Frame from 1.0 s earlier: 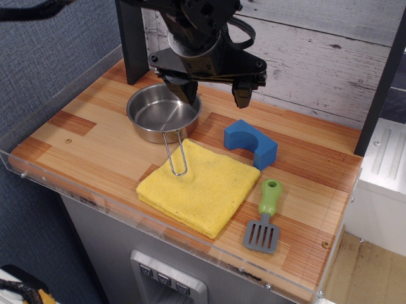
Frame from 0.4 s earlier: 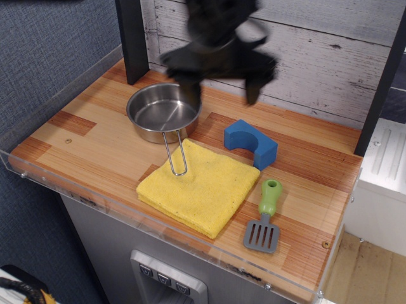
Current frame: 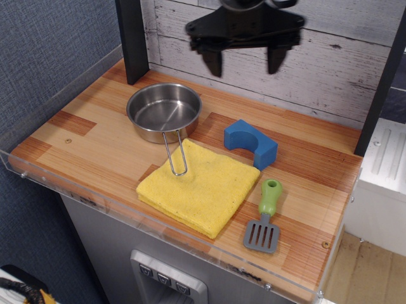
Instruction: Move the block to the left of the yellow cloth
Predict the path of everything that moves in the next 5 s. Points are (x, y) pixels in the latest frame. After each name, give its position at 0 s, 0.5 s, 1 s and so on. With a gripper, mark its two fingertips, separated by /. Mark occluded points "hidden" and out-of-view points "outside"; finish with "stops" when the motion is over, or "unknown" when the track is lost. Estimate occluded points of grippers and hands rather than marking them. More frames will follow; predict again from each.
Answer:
blue arch block: (251, 144) (251, 144) (251, 144) (251, 144) (250, 144) (255, 141) (268, 135) (241, 87) (181, 56) (134, 67) (91, 103)
black robot gripper: (218, 76)/(272, 73) (211, 98)/(258, 86) (220, 127)/(261, 110) (237, 152)/(275, 137) (247, 159)/(271, 149) (252, 156)/(275, 147) (263, 147)/(289, 143) (235, 100)/(266, 95) (175, 68)/(206, 65) (126, 80)/(156, 76) (82, 115)/(112, 110)

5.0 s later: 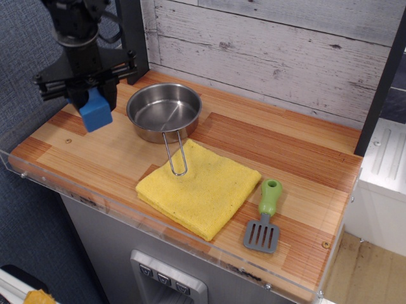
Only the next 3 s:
blue arch block: (91, 103) (89, 139) (91, 159) stops
black robot gripper: (82, 115)/(112, 110) (82, 149)/(110, 143) (86, 169)/(112, 165) (84, 172)/(121, 162) (81, 166)/(128, 153) (78, 135)/(128, 121) (105, 97)/(158, 86)

